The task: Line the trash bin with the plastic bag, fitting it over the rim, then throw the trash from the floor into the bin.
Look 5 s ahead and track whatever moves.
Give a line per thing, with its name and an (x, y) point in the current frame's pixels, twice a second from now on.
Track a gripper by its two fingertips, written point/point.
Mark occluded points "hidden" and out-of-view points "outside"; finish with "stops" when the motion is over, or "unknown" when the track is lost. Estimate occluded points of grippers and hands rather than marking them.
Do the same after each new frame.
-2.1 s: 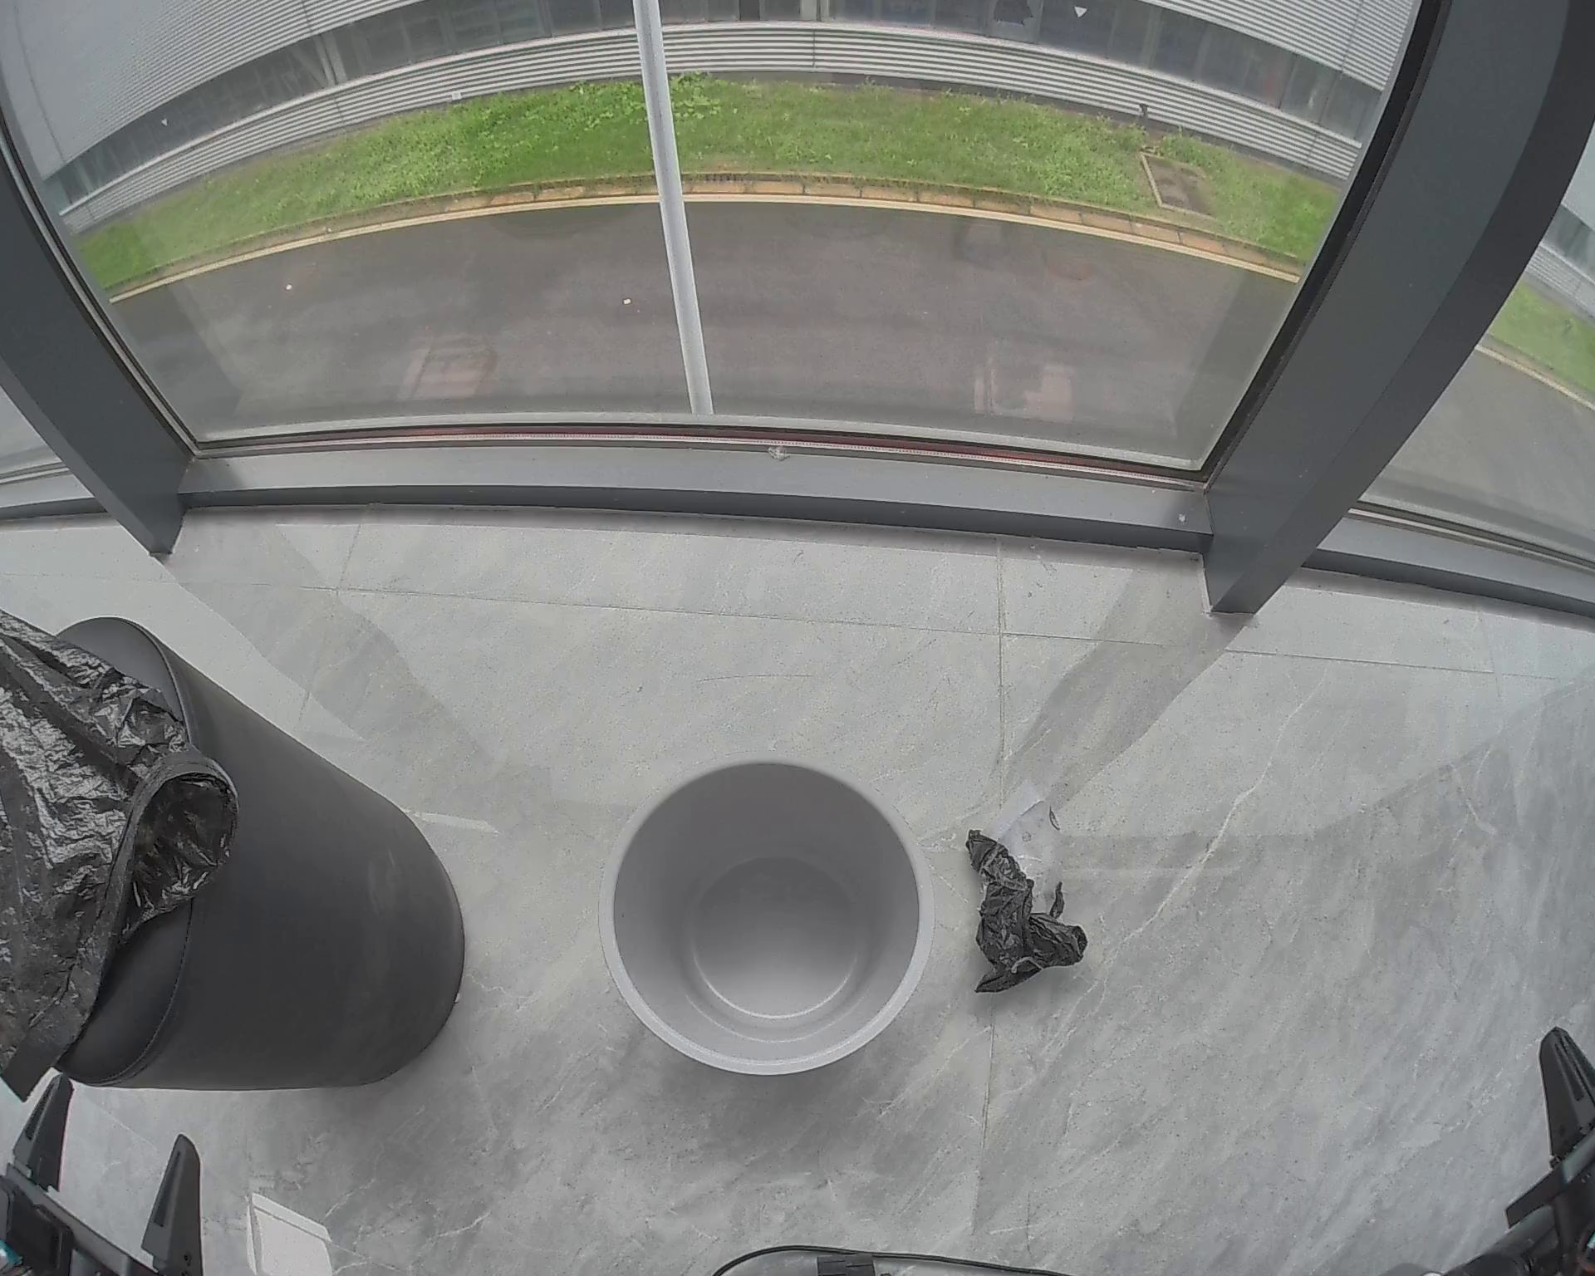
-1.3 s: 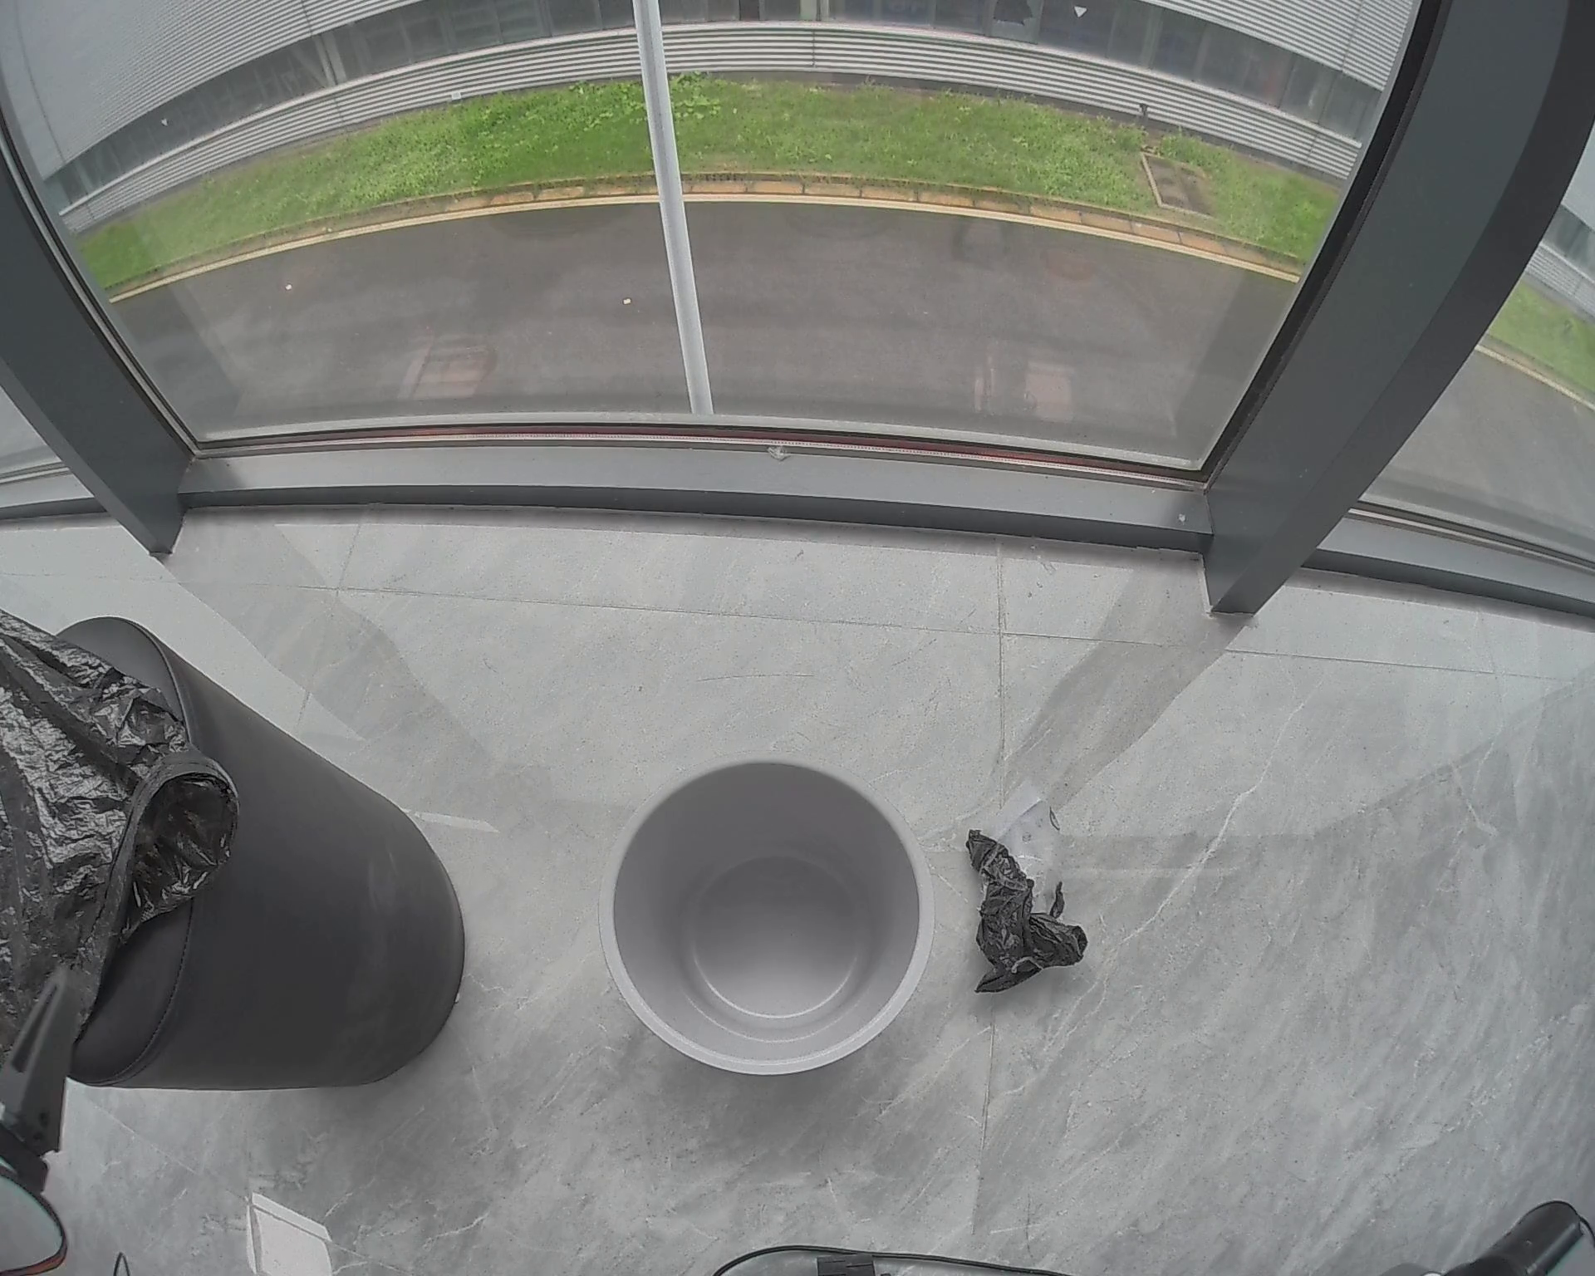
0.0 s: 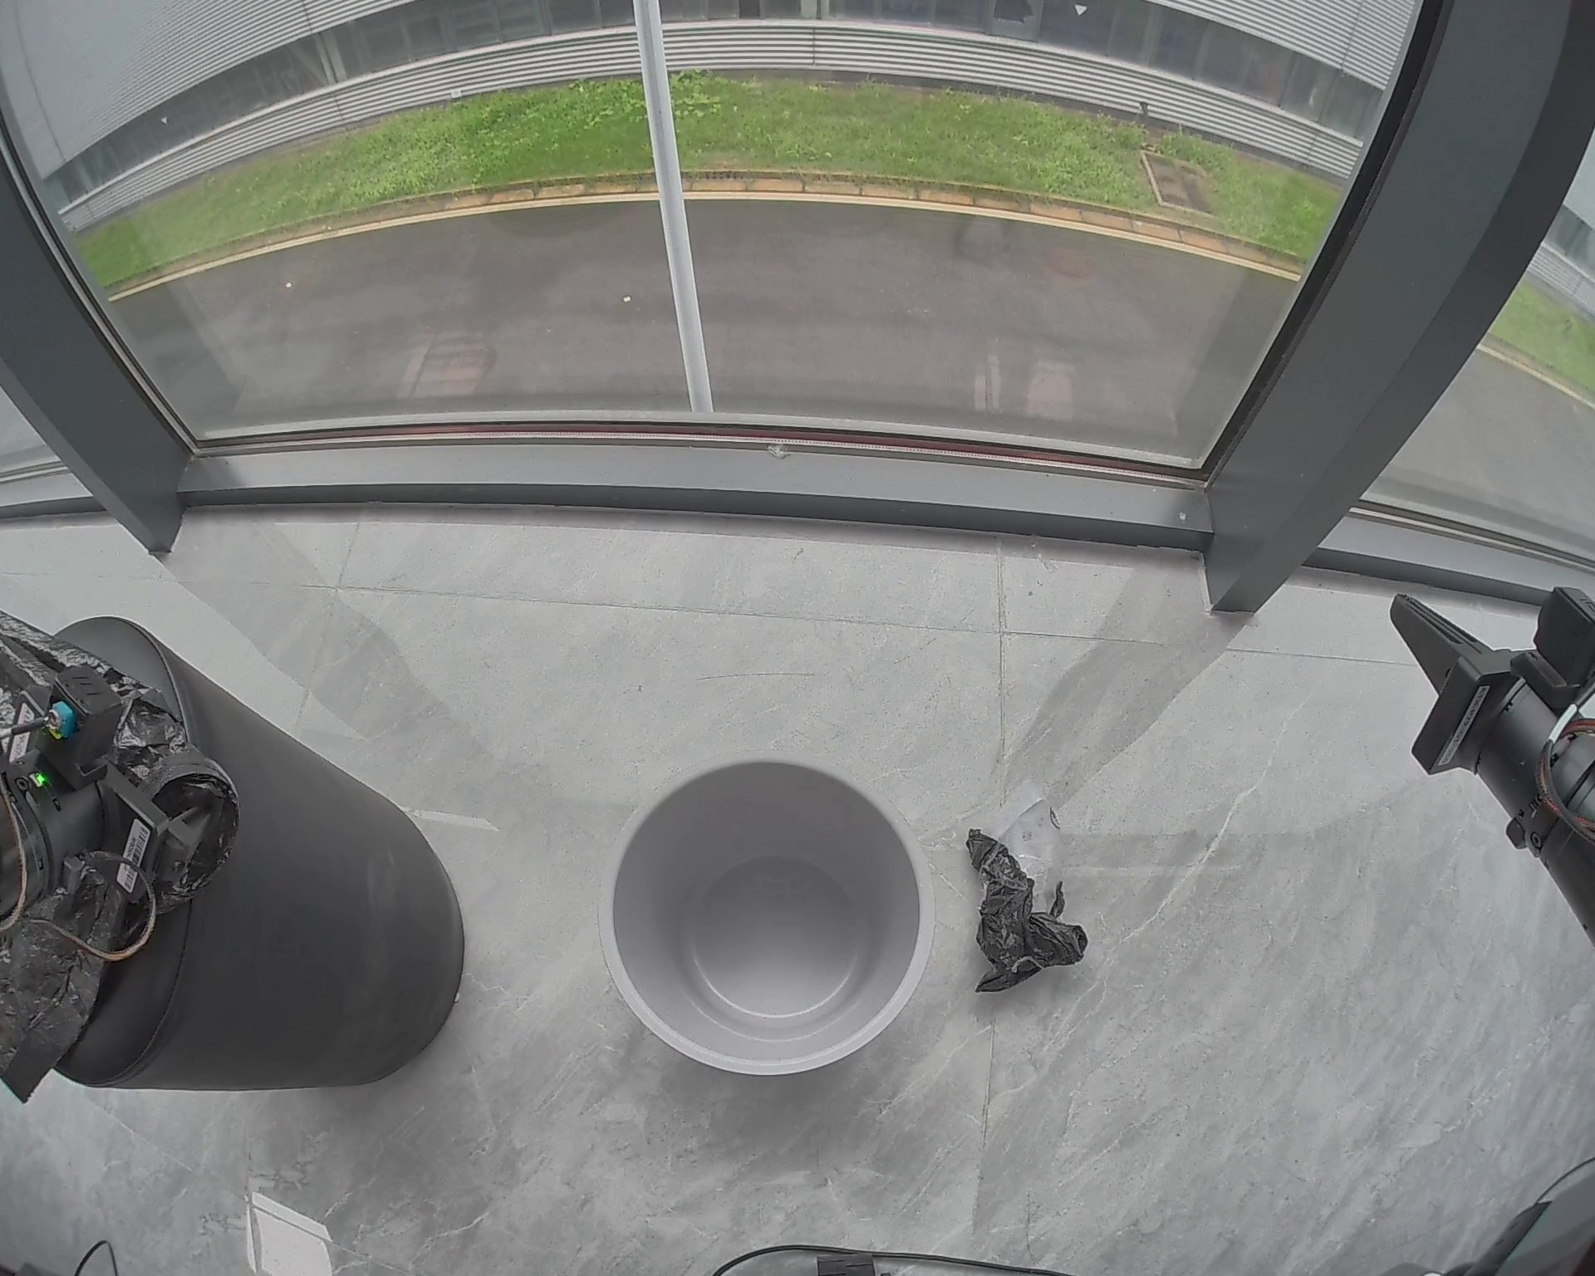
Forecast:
black plastic bag: (75, 835) (75, 835) (71, 820) (106, 791) (282, 705) (450, 583) (404, 573) (391, 569) (375, 561) (355, 550) (354, 543)
robot's left gripper: (103, 704)/(210, 804) (139, 745)/(170, 772) (151, 687)/(155, 687) (180, 598)/(181, 591) (350, 478)/(348, 468) (366, 372)/(364, 361) (347, 362)/(345, 350) (314, 343)/(312, 331) (292, 368)/(289, 355) (274, 370)/(270, 357) (253, 359)/(249, 346)
robot's right gripper: (1400, 606)/(1404, 606) (1397, 609)/(1401, 609) (1390, 625)/(1395, 625) (1324, 672)/(1329, 672) (916, 798)/(924, 794) (777, 949)/(785, 944) (689, 920)/(750, 892) (597, 968)/(774, 883) (541, 862)/(712, 794) (504, 848)/(660, 781) (560, 837)/(599, 820)

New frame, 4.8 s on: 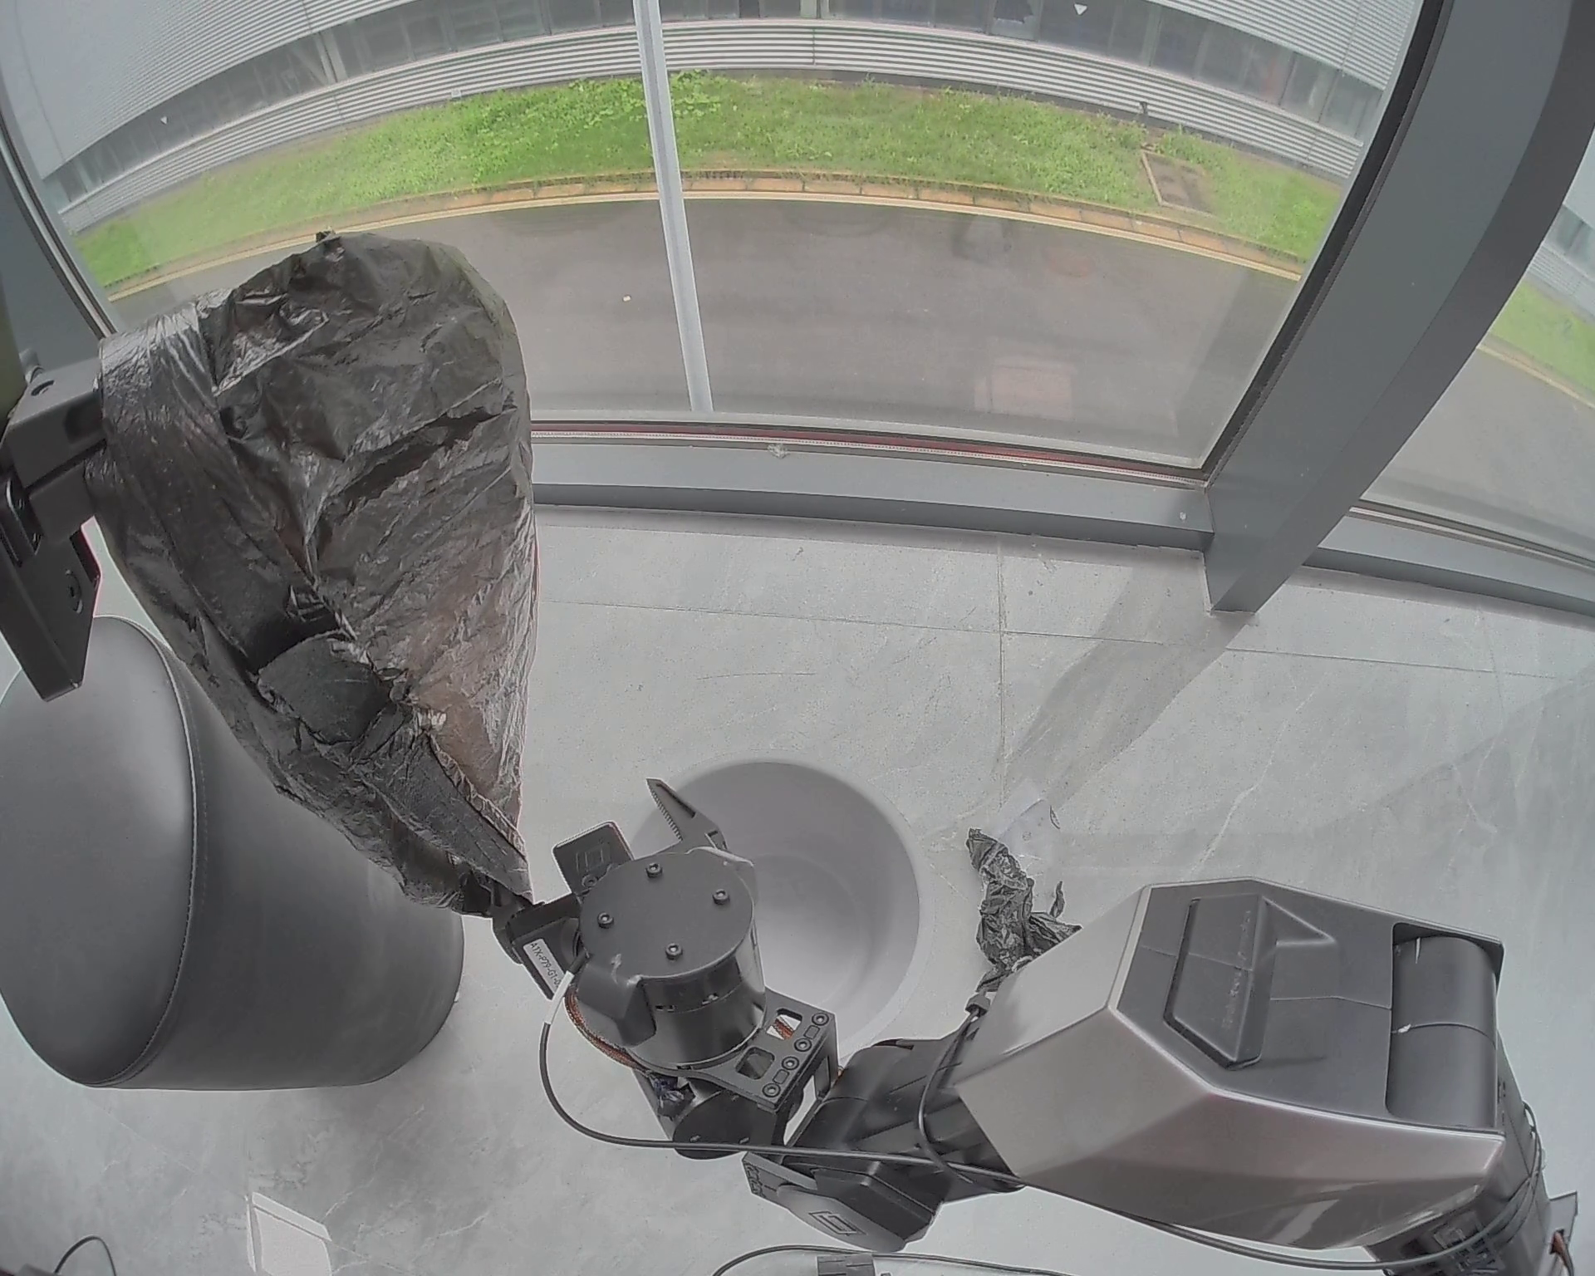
black plastic bag: (344, 543) (369, 543) (411, 643) (573, 846) (671, 940) (745, 971) (750, 936) (728, 915) (712, 915) (695, 915) (753, 965)
robot's left gripper: (256, 360)/(252, 347) (253, 360)/(249, 347) (277, 422)/(273, 409) (385, 667)/(382, 659) (505, 797)/(504, 791) (579, 839)/(578, 833) (618, 819)/(618, 814) (609, 803)/(609, 798) (565, 794)/(565, 789) (579, 820)/(579, 815) (649, 915)/(649, 911)
robot's right gripper: (506, 855)/(649, 791) (581, 841)/(588, 838) (677, 964)/(683, 960) (826, 1087)/(832, 1082) (852, 1056)/(859, 1054) (929, 1036)/(934, 1034) (885, 969)/(891, 968) (769, 940)/(774, 939) (736, 952)/(742, 951) (796, 968)/(801, 968) (868, 1035)/(872, 1033)

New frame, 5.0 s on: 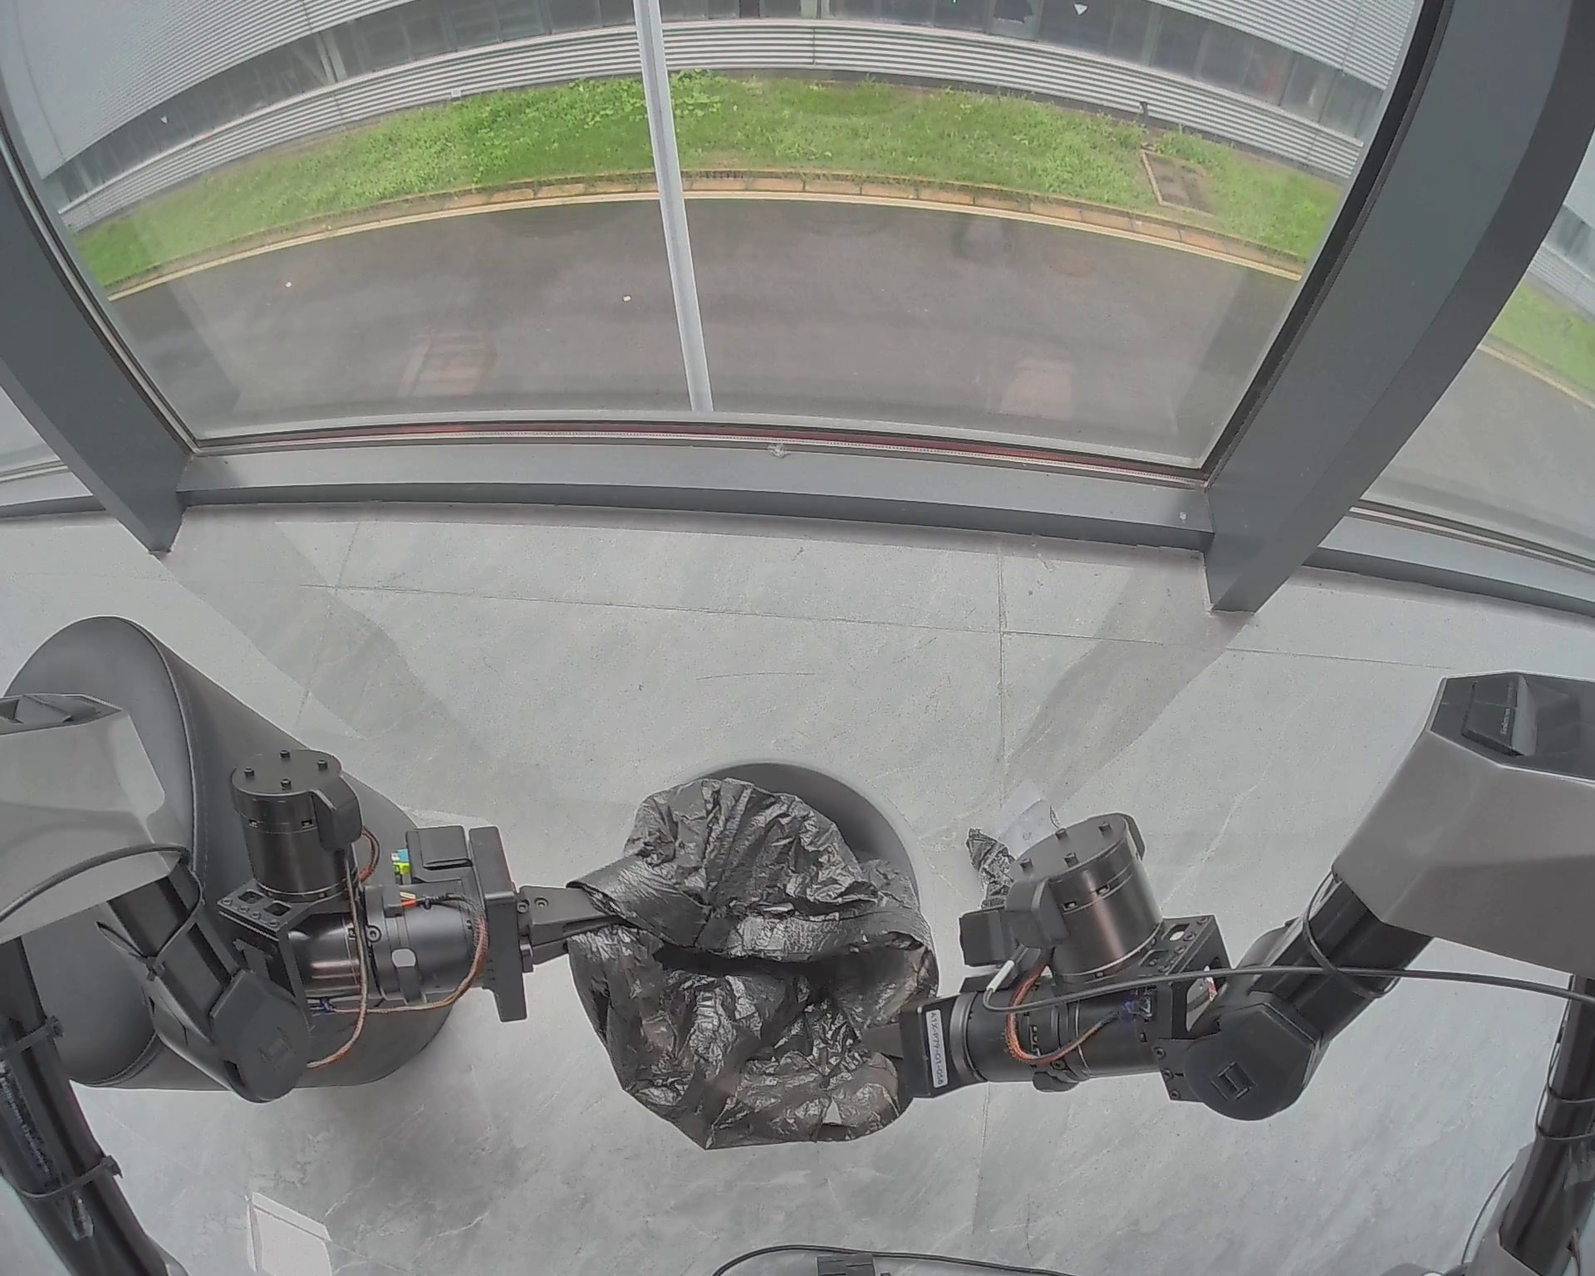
black plastic bag: (753, 965) (780, 952) (776, 949) (772, 945) (768, 942) (769, 942) (770, 942) (768, 941) (763, 937) (757, 934) (755, 923)
robot's left gripper: (649, 915)/(649, 911) (670, 905)/(670, 901) (659, 897)/(659, 894) (658, 901)/(658, 897) (656, 899)/(656, 895) (656, 899)/(656, 895) (656, 899)/(656, 895) (656, 901)/(656, 897) (654, 898)/(654, 895) (643, 883)/(643, 880) (636, 866)/(636, 863)
robot's right gripper: (868, 1035)/(872, 1033) (935, 983)/(940, 982) (954, 953)/(959, 952) (905, 939)/(1002, 925) (846, 889)/(972, 860) (749, 931)/(882, 865) (739, 974)/(857, 902) (721, 947)/(834, 872) (808, 882)/(814, 879) (865, 834)/(872, 832) (866, 754)/(873, 751)

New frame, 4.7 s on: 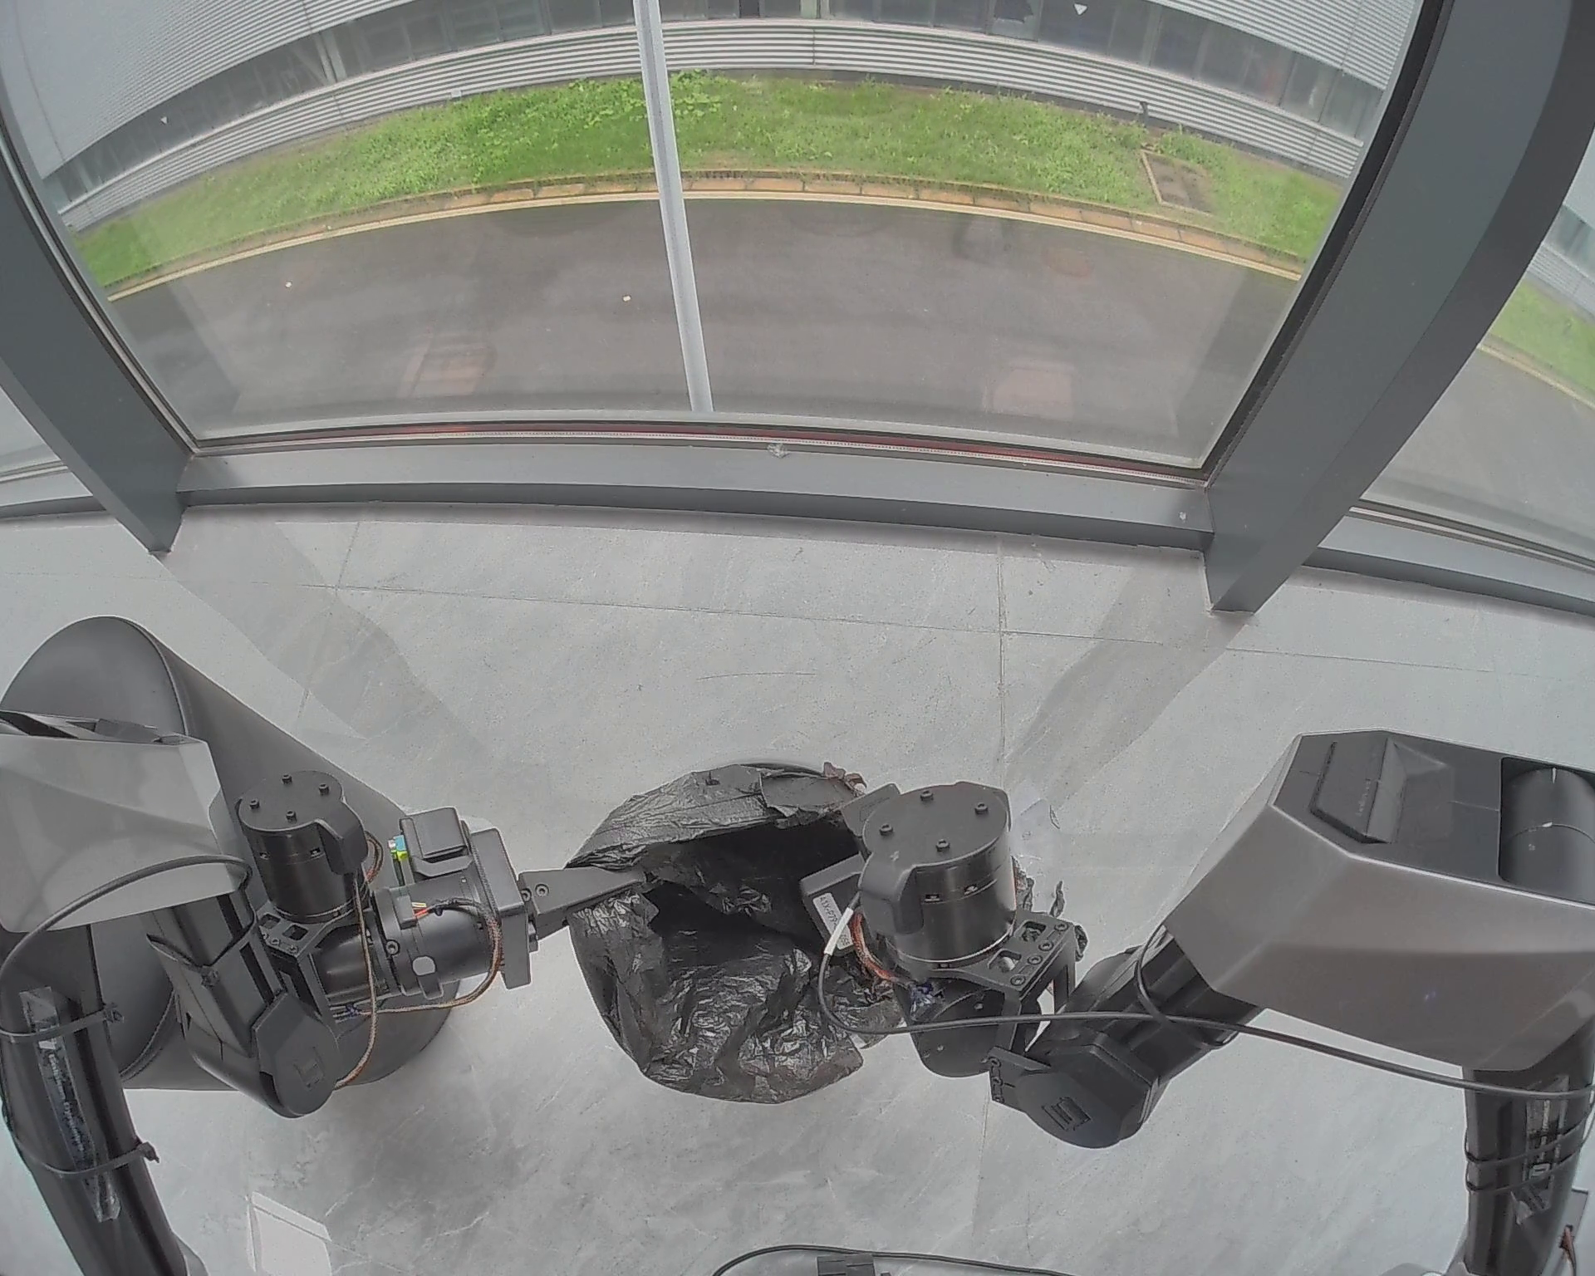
black plastic bag: (755, 932) (755, 917) (755, 902) (758, 900) (761, 898) (763, 896) (763, 893) (763, 890) (756, 895) (751, 901) (756, 908)
robot's left gripper: (638, 884)/(639, 881) (640, 857)/(640, 854) (640, 857)/(641, 854) (627, 880)/(649, 828) (565, 820)/(619, 786) (543, 806)/(643, 811) (543, 856)/(650, 889) (534, 836)/(641, 872) (496, 817)/(602, 843) (483, 840)/(586, 862) (497, 886)/(596, 904)
robot's right gripper: (870, 811)/(876, 808) (870, 725)/(876, 723) (864, 733)/(870, 731) (863, 737)/(869, 735) (865, 734)/(871, 731) (865, 733)/(871, 731) (864, 730)/(870, 728) stops

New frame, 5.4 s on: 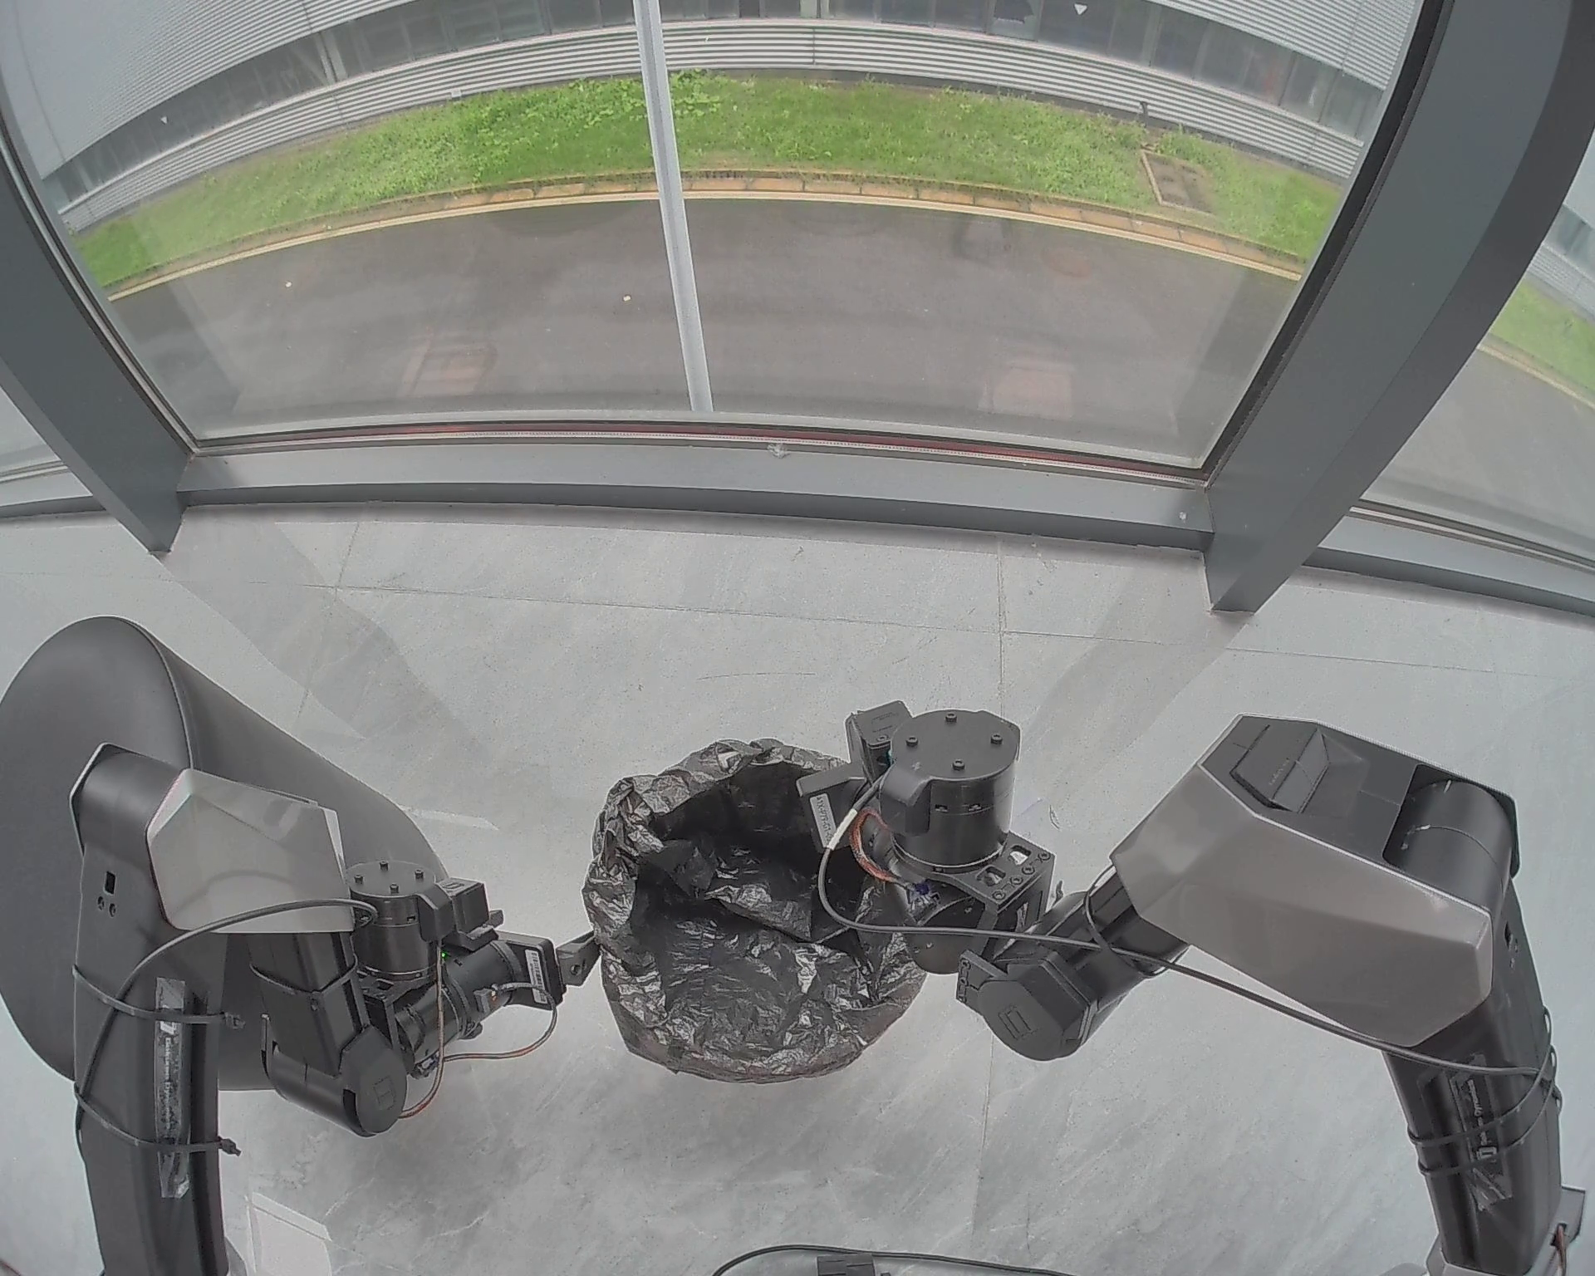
black plastic bag: (760, 912) (762, 912) (765, 912) (765, 912) (765, 912) (788, 922) (802, 932) (800, 932) (800, 932) (800, 932) (784, 933)
gray trash bin: (768, 917) (768, 917) (768, 917) (768, 917) (768, 917) (790, 927) (805, 937) (802, 937) (802, 937) (802, 937) (788, 938)
robot's left gripper: (507, 922)/(604, 937) (485, 896)/(583, 904) (520, 807)/(635, 824) (615, 798)/(732, 816) (601, 803)/(708, 812) (643, 847)/(752, 863) (654, 864)/(766, 883) (678, 885)/(796, 914) (694, 906)/(812, 939) (704, 928)/(817, 958) (704, 937)/(813, 965)
robot's right gripper: (855, 723)/(861, 721) (857, 718)/(863, 716) (964, 705)/(971, 705) (996, 666)/(1003, 667) (990, 672)/(996, 672) (987, 677)/(994, 678) stops

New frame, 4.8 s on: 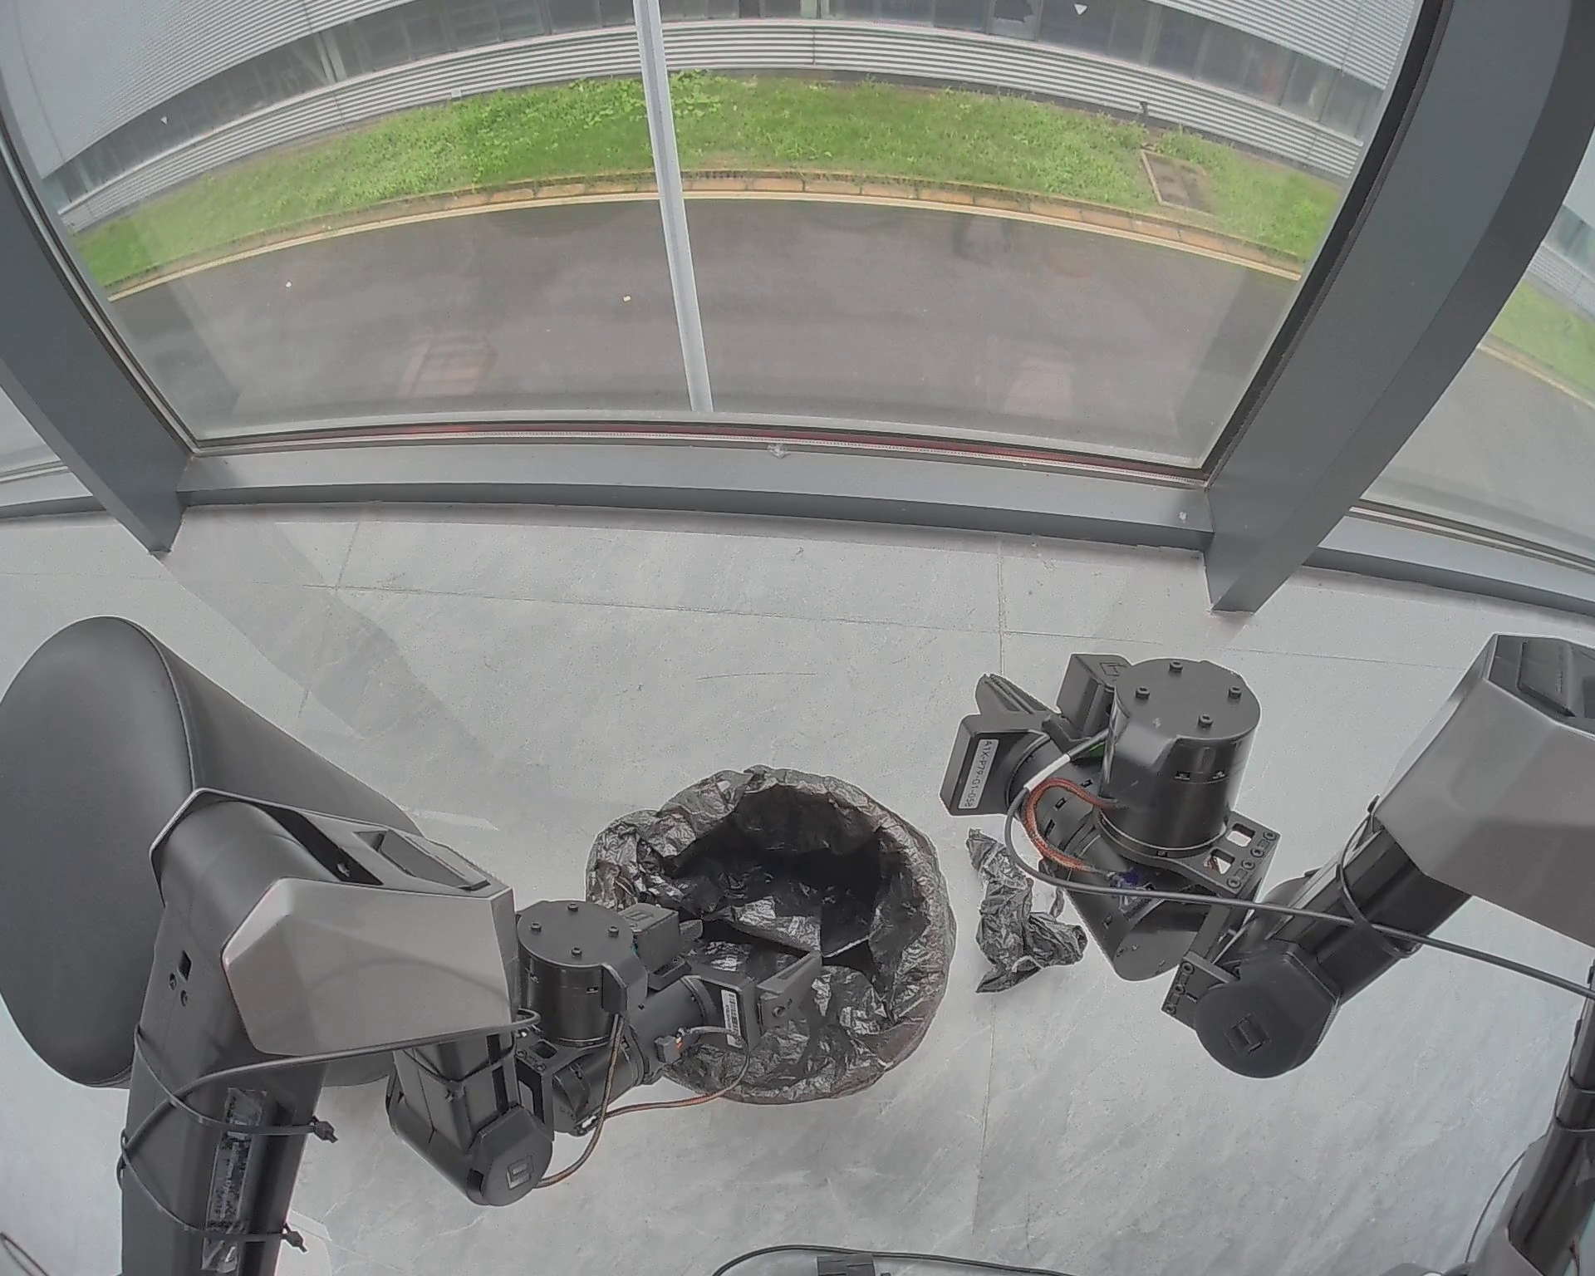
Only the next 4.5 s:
robot's left gripper: (702, 936)/(812, 964) (720, 919)/(835, 948) (688, 760)/(824, 781) (354, 764)/(495, 765) (172, 1005)/(276, 1004) (138, 1091)/(229, 1093) (115, 1094)/(198, 1098) stops
robot's right gripper: (985, 685)/(992, 685) (982, 696)/(988, 696) (1014, 697)/(1020, 697) (1083, 687)/(1089, 686) (1046, 733)/(1051, 730) (992, 743)/(996, 741) (975, 792)/(1017, 771) (1004, 919)/(1090, 874) (1051, 1036)/(1069, 1025) (1057, 1018)/(1064, 1014)

